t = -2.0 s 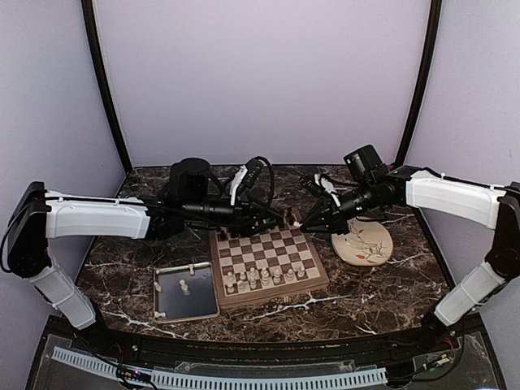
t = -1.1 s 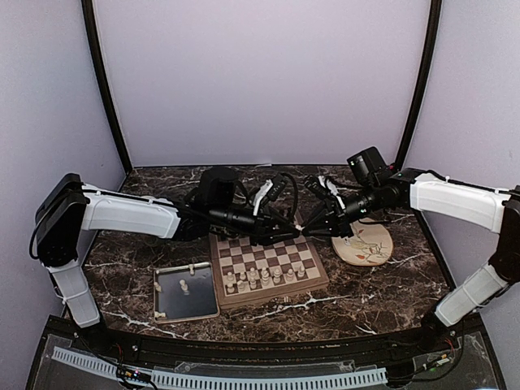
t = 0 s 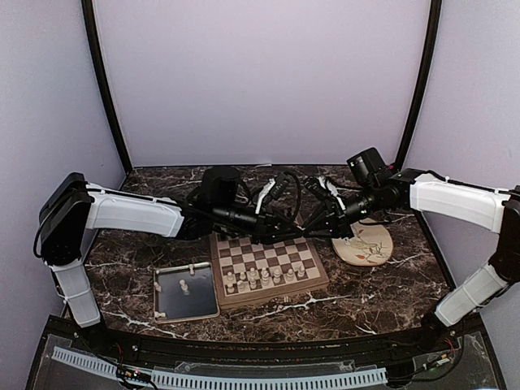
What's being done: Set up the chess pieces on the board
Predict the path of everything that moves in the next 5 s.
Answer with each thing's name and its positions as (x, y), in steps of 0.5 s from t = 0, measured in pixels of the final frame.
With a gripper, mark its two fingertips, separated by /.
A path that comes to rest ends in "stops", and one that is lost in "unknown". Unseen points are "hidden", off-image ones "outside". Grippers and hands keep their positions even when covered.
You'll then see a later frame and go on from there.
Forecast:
white chess pawn: (301, 229) (303, 231) hidden hidden hidden hidden hidden (276, 269) stops
robot's left gripper: (299, 231)/(301, 235) (300, 231)/(301, 233) (290, 231)/(292, 234) (285, 242)/(286, 245) (280, 257)/(280, 260) (276, 266)/(277, 269) (275, 265)/(276, 270) (277, 260)/(278, 268) (234, 222)/(241, 233) (169, 272)/(180, 280) (178, 279)/(187, 284)
robot's right gripper: (304, 234)/(303, 229) (304, 235)/(303, 230) (328, 215)/(328, 202) (332, 211)/(334, 199) (332, 212)/(334, 200) (331, 213)/(333, 202) (331, 213)/(333, 202) (331, 214)/(333, 203) (331, 215)/(333, 203) (331, 218)/(332, 207) (331, 218)/(332, 207)

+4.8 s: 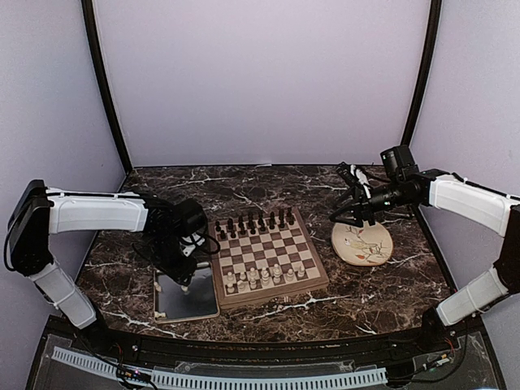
white chess piece: (184, 286) (184, 286) hidden hidden hidden hidden hidden (285, 252) (285, 252) hidden hidden
robot's left gripper: (177, 277)/(187, 284) (182, 283)/(185, 285) (195, 272)/(198, 274) (241, 241)/(243, 243) (275, 240)/(278, 242) (283, 252)/(286, 254) (284, 242)/(290, 249) (218, 200)/(226, 206) (206, 199)/(215, 206) (206, 195)/(215, 202) (206, 195)/(214, 202)
robot's right gripper: (331, 218)/(332, 207) (331, 218)/(332, 207) (331, 218)/(332, 207) (331, 218)/(333, 207) (331, 218)/(333, 207) (334, 214)/(337, 202) (335, 206)/(338, 194) (308, 223)/(310, 210) (285, 255)/(287, 241) (285, 254)/(285, 250) (301, 241)/(302, 238)

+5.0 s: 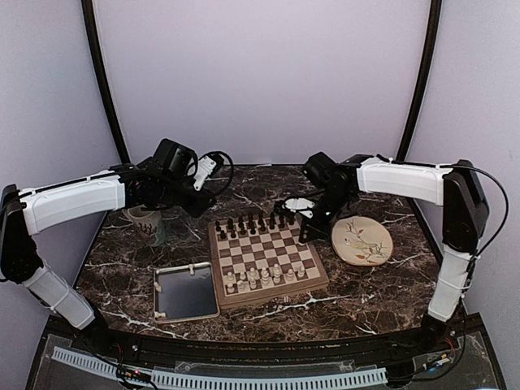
robot's left gripper: (206, 195)/(214, 202) (206, 196)/(214, 202) (206, 197)/(215, 204) (207, 200)/(215, 206) (207, 201)/(215, 208) (204, 203)/(212, 209) (179, 235)/(189, 238) (155, 275)/(164, 277) (153, 283)/(161, 285) (153, 284)/(159, 285) (162, 283)/(166, 284)
robot's right gripper: (301, 241)/(302, 238) (320, 267)/(320, 263) (315, 273)/(315, 269) (312, 273)/(312, 269) (311, 273)/(311, 266) (313, 271)/(313, 260) (321, 248)/(323, 239) (321, 246)/(323, 237) (322, 250)/(324, 241) stops

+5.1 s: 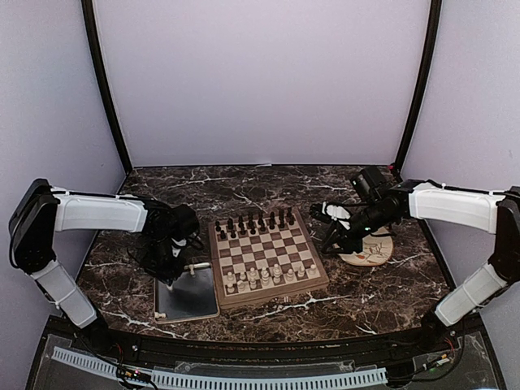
white chess pawn: (169, 285) hidden hidden hidden (247, 256) (247, 256) hidden hidden hidden hidden hidden
robot's left gripper: (167, 282)/(171, 283) (216, 246)/(218, 247) (241, 249)/(243, 251) (244, 253)/(248, 256) (242, 235)/(250, 241) (189, 187)/(209, 193) (180, 187)/(200, 192) (181, 191)/(200, 195) (185, 192)/(203, 196) stops
robot's right gripper: (323, 251)/(324, 243) (323, 251)/(324, 243) (323, 251)/(325, 243) (323, 247)/(325, 238) (314, 213)/(316, 204) (263, 236)/(265, 226) (244, 257)/(246, 246) (248, 255)/(248, 252) (278, 248)/(278, 245) (282, 258)/(282, 255) (284, 266)/(284, 263)

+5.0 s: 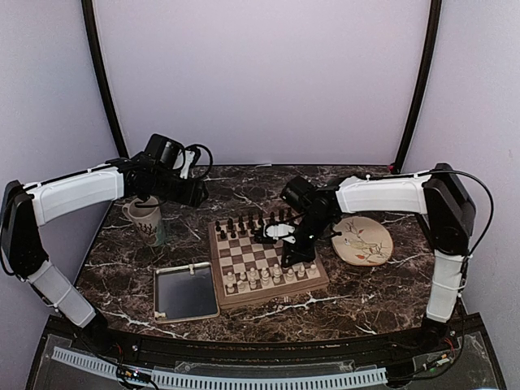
robot's left gripper: (188, 191)/(207, 195) (188, 195)/(207, 198) (177, 237)/(189, 241) (169, 287)/(180, 295) (161, 302)/(169, 311) (153, 306)/(162, 316) (152, 312)/(159, 319) (156, 306)/(165, 315) (164, 304)/(172, 312) (156, 307)/(163, 314) (159, 313)/(163, 317)
robot's right gripper: (284, 266)/(284, 263) (285, 271)/(285, 263) (287, 245)/(288, 236) (298, 238)/(299, 230) (299, 240)/(300, 231) (299, 241)/(300, 233) (298, 244)/(299, 236) stops

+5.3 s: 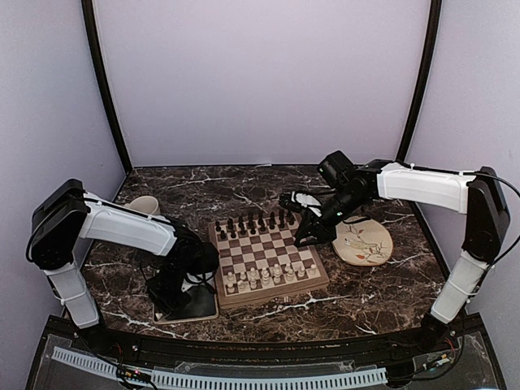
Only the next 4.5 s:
white chess pawn: (159, 315) (168, 304) (165, 303) hidden hidden hidden hidden (264, 230) stops
robot's left gripper: (163, 311)/(166, 314) (169, 298)/(178, 303) (164, 300)/(174, 305) (159, 300)/(169, 305) (159, 304)/(166, 308) (165, 291)/(169, 293) (232, 236)/(235, 239) (260, 233)/(263, 236) stops
robot's right gripper: (296, 245)/(297, 237) (296, 246)/(296, 238) (294, 249)/(294, 242) (293, 250)/(294, 243) (293, 251)/(293, 243) (291, 243)/(292, 236) (287, 206)/(288, 201) (273, 217)/(274, 216) (263, 227)/(263, 226) (262, 227)/(263, 227)

